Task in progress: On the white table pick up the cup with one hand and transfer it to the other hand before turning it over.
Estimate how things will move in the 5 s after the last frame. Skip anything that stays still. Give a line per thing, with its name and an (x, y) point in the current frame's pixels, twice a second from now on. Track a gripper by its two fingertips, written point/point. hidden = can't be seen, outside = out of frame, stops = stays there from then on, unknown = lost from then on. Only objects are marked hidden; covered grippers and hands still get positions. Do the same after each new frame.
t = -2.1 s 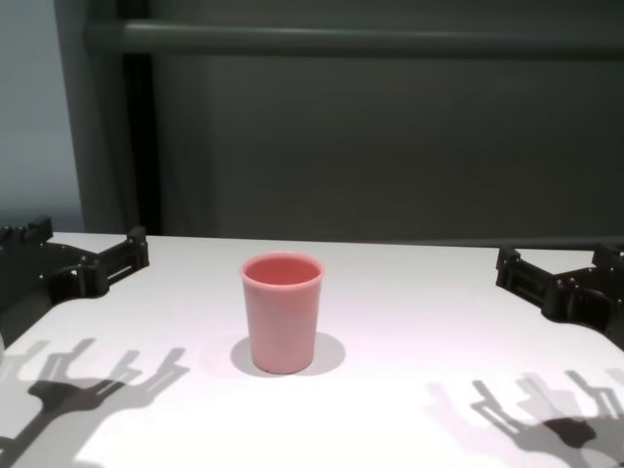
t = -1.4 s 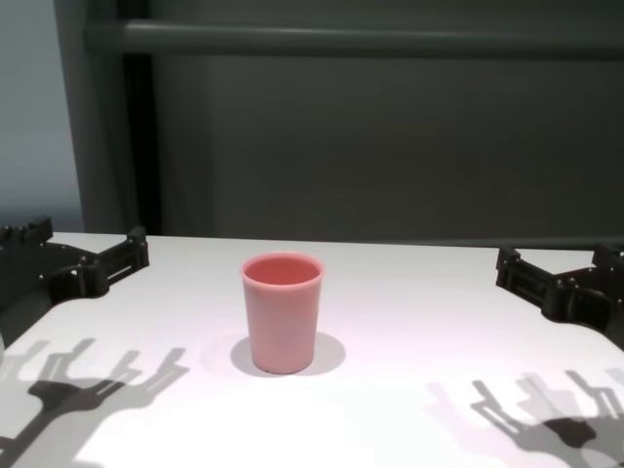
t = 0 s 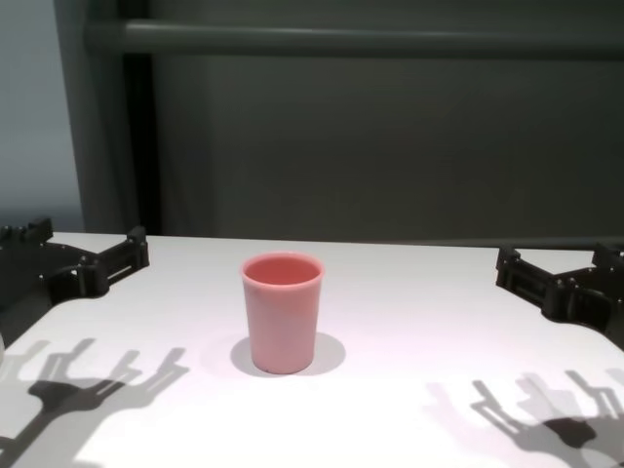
robot's left gripper: (52, 226)/(137, 235) (52, 226)/(137, 235) (52, 226)/(137, 235) (56, 225)/(141, 235) (66, 209)/(147, 229) (63, 171)/(138, 205) (96, 128)/(159, 184) (157, 119)/(196, 198) (214, 147)/(224, 238) (249, 178)/(233, 270) (275, 220)/(239, 306)

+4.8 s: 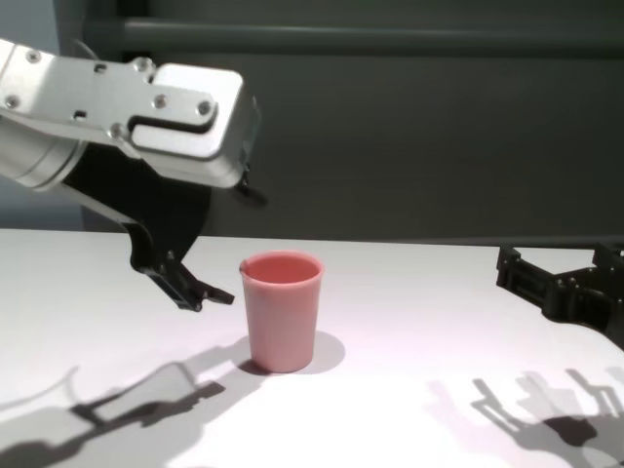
pink plastic cup: (282, 312) (282, 312) (282, 312) (282, 312) (282, 312) (282, 312) (283, 312) (284, 312) (284, 307) (284, 297) (310, 260)
robot's left gripper: (266, 203)/(237, 292) (281, 238)/(238, 321) (284, 257)/(233, 333) (291, 272)/(236, 345) (298, 278)/(242, 349) (298, 288)/(251, 348) (293, 306)/(264, 344) (283, 323)/(272, 337) (272, 330)/(268, 335) (277, 319)/(273, 324) (307, 288)/(304, 294)

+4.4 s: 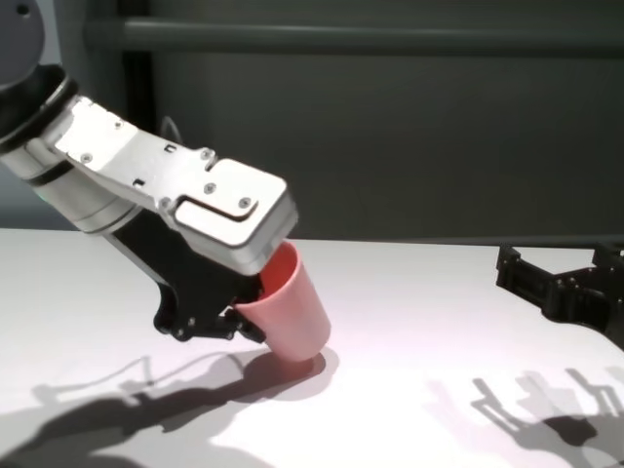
pink plastic cup: (282, 300) (306, 264) (338, 228) (367, 189) (374, 112) (397, 70) (436, 61) (459, 64) (467, 65) stops
robot's left gripper: (275, 321)/(271, 326) (303, 292)/(300, 297) (341, 257)/(340, 263) (371, 206)/(372, 212) (390, 128)/(391, 133) (416, 85)/(419, 88) (452, 77)/(455, 80) (476, 77)/(479, 81) (484, 78)/(487, 81) stops
robot's right gripper: (509, 249)/(600, 248) (509, 249)/(600, 248) (509, 249)/(600, 248) (509, 249)/(600, 248) (509, 249)/(600, 248) (509, 249)/(600, 248) (509, 249)/(600, 248) (509, 249)/(600, 248) (509, 249)/(600, 248) (503, 241)/(594, 239) (499, 199)/(588, 200)

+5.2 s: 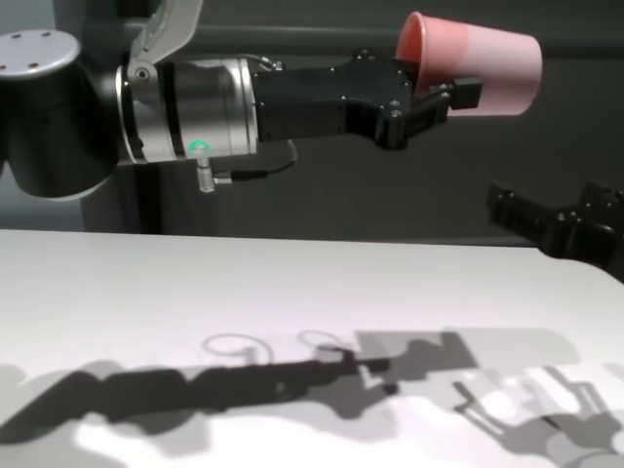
robot's right gripper: (504, 180)/(592, 187) (550, 121)/(618, 161) (588, 76)/(622, 144) (607, 43)/(607, 128) (609, 30)/(588, 118) (589, 18)/(562, 106) (568, 9)/(537, 96) (543, 9)/(513, 95) (523, 10)/(493, 95) (512, 11)/(483, 96) (508, 13)/(480, 98)

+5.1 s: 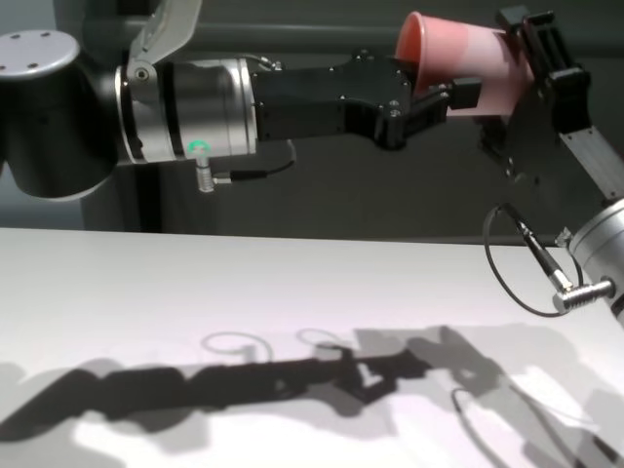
robot's left gripper: (481, 80)/(484, 83) (481, 80)/(484, 84) (481, 80)/(484, 84) (481, 80)/(484, 84) (482, 79)/(486, 85) (482, 72)/(496, 90) (478, 63)/(506, 100) (472, 56)/(509, 106) (448, 61)/(487, 114) (383, 84)/(424, 134) (308, 94)/(357, 137)

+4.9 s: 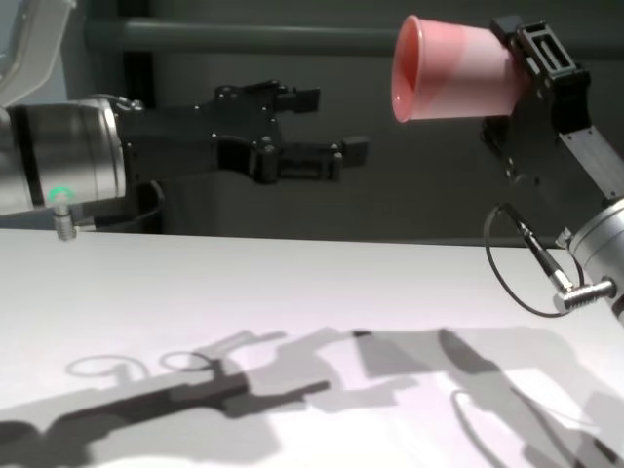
pink plastic cup: (463, 70) (463, 70) (463, 70) (463, 70) (463, 70) (463, 70) (463, 70) (463, 70) (461, 70) (414, 98) (391, 133)
robot's left gripper: (322, 93)/(369, 137) (254, 91)/(313, 127) (194, 95)/(263, 121) (155, 126)/(229, 142) (131, 168)/(207, 176) (118, 199)/(196, 203) (116, 207)/(194, 211) stops
robot's right gripper: (502, 24)/(482, 89) (502, 24)/(482, 89) (502, 24)/(482, 89) (502, 24)/(482, 89) (502, 24)/(482, 89) (502, 24)/(482, 89) (502, 24)/(482, 89) (502, 24)/(482, 89) (491, 25)/(475, 89) (445, 44)/(448, 101) (399, 81)/(426, 122)

